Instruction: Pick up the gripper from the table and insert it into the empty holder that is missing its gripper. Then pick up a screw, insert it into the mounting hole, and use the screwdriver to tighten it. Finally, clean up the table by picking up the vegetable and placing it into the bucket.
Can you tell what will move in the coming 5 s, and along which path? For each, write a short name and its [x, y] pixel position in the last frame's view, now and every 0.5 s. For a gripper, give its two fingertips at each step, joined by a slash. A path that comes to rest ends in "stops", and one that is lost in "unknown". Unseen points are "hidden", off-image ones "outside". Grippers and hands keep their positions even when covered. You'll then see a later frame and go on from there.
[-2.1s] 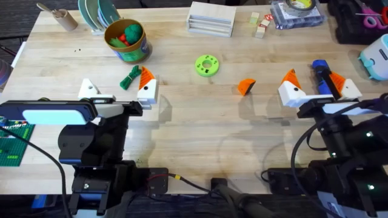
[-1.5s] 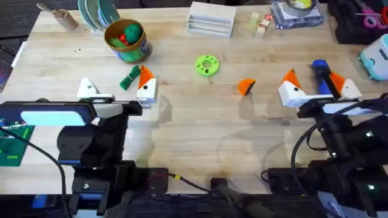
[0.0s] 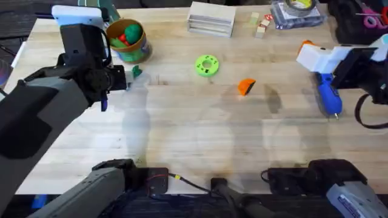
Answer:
left gripper: [85, 74]/[124, 73] [77, 69]/[119, 67] [69, 57]/[121, 48] [66, 45]/[125, 29] [60, 35]/[128, 15] [66, 37]/[137, 20] [91, 56]/[155, 48] [103, 68]/[162, 63] [113, 76]/[167, 73] stops

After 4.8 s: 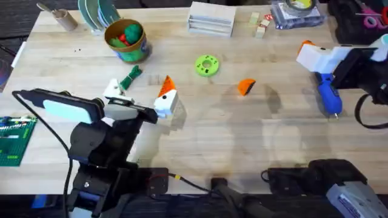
left gripper: [115, 78]/[168, 75] [114, 78]/[167, 74] [133, 76]/[184, 85] [145, 77]/[195, 94] [148, 77]/[196, 97] [153, 78]/[200, 102] [155, 78]/[202, 105] stops
right gripper: [304, 42]/[309, 41] [304, 42]/[309, 41] [304, 42]/[309, 41] [304, 42]/[309, 41] [304, 42]/[309, 41] [302, 45]/[307, 44] [271, 73]/[289, 72] [252, 84]/[273, 81] [243, 86]/[262, 82] [246, 86]/[254, 85] [248, 81]/[253, 81]

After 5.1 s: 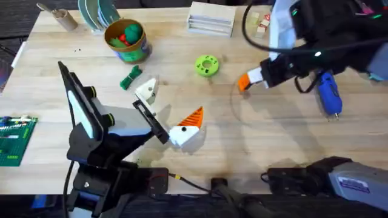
orange gripper finger: [246, 81] [271, 63] [258, 56] [208, 67] [179, 82] [170, 87] [165, 88] [161, 88] [166, 92] [169, 94] [169, 94]
left gripper: [155, 78]/[202, 106] [155, 78]/[202, 106] [155, 78]/[202, 106] [155, 78]/[202, 106] [158, 80]/[204, 109] [159, 80]/[205, 111] [159, 79]/[205, 111] [168, 82]/[203, 108] [183, 87]/[206, 115] [188, 89]/[209, 120] [189, 90]/[209, 121]
right gripper: [248, 80]/[253, 80] [276, 60]/[280, 65] [266, 53]/[268, 62] [218, 62]/[220, 72] [188, 73]/[192, 83] [177, 77]/[181, 87] [169, 79]/[173, 90] [164, 78]/[169, 88] [169, 67]/[175, 80] [189, 44]/[198, 53] [200, 52]/[210, 54]

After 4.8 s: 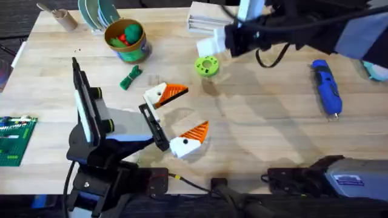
green ring-shaped screw holder: [207, 65] [207, 65] [207, 65] [207, 65] hidden hidden hidden [215, 65] stops
right gripper: [200, 48]/[211, 51] [199, 58]/[210, 58] [198, 67]/[208, 65] [198, 71]/[207, 68] [199, 69]/[206, 65] [200, 67]/[206, 64] [202, 66]/[205, 64] [206, 65]/[209, 63] [205, 51]/[208, 49] [191, 43]/[194, 42] [163, 67]/[166, 66]

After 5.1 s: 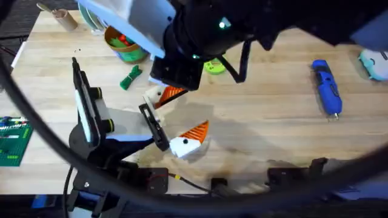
right gripper: [156, 73]/[159, 72] [149, 78]/[152, 77] [152, 83]/[155, 82] [155, 89]/[158, 87] [156, 92]/[159, 90] stops

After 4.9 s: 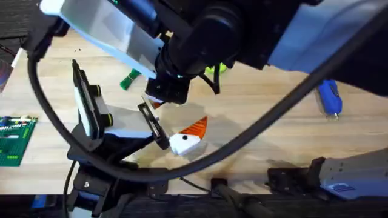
orange gripper finger: [168, 94] [168, 94] [168, 94] [168, 94] [168, 94] [171, 99] [177, 106] [180, 108] [181, 110] stops
small black screw: hidden hidden hidden hidden hidden [160, 97] [165, 105] [167, 108] [169, 110] stops
left gripper: [186, 89]/[207, 116] [186, 89]/[207, 116] [186, 89]/[207, 116] [186, 89]/[207, 116] [186, 89]/[207, 116] [189, 93]/[203, 111] [194, 100]/[197, 104] [196, 102]/[197, 103] [198, 106]/[199, 107] stops
right gripper: [156, 93]/[159, 91] [156, 94]/[159, 92] [156, 94]/[160, 92] [154, 91]/[164, 86] [159, 75]/[175, 68] [177, 35]/[197, 27] outside outside [351, 23]/[383, 26] [323, 58]/[363, 56] [309, 72]/[346, 69]

